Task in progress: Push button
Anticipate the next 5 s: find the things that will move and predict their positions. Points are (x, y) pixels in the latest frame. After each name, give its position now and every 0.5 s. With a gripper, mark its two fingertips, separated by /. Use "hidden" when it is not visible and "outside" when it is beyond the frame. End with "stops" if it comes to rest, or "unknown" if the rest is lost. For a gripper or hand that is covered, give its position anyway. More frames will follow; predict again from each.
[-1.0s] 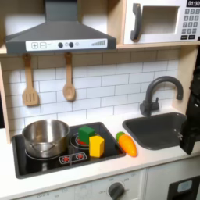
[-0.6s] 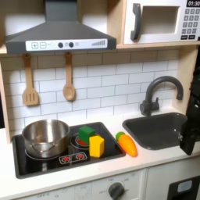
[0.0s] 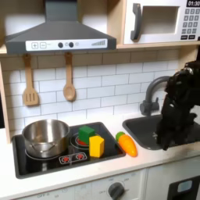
gripper: (164, 146)/(175, 141) (152, 127)/(153, 127) (144, 104)/(144, 104) (131, 91)/(131, 91) (110, 78)/(110, 78) (93, 65)/(93, 65) (84, 60)/(84, 60) (81, 56)/(81, 56) (78, 48)/(78, 48) (75, 45)/(75, 45) (72, 45)/(72, 45)

